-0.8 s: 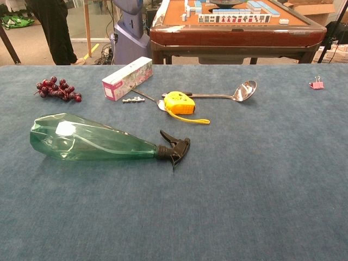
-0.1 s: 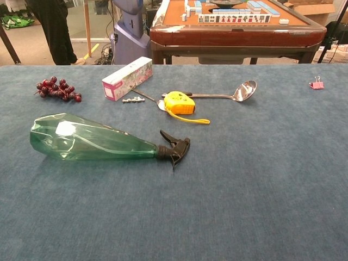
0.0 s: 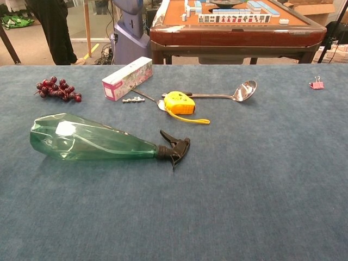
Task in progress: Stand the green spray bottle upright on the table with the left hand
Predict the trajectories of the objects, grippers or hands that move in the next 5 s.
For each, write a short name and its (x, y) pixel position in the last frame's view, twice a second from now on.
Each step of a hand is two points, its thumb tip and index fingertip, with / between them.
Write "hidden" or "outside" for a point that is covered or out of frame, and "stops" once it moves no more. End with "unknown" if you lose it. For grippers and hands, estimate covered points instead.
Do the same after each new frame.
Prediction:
green spray bottle: (101, 142) (101, 142) (101, 142) (110, 141) (112, 140) (113, 140) (113, 140) (113, 140) (112, 141) (112, 140) (110, 128)
left robot hand: outside outside (53, 151)/(89, 94) (62, 139)/(94, 90) (61, 136)/(99, 88) (77, 145)/(113, 107) (96, 156)/(129, 128) (112, 166)/(143, 141) (117, 165)/(142, 145) (121, 161)/(139, 145) (123, 142)/(136, 123)

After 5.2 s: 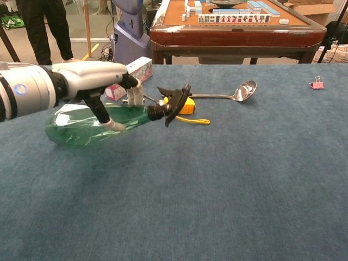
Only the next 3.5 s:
green spray bottle: (108, 120) (107, 87) (98, 85) (93, 85) (86, 85) (78, 88) stops
left robot hand: (124, 128)/(137, 109) (116, 81)/(122, 57) (99, 65)/(102, 46) (88, 71)/(94, 47) (77, 76)/(90, 46) (62, 79)/(75, 44) (44, 89)/(56, 46) (11, 90)/(23, 46)

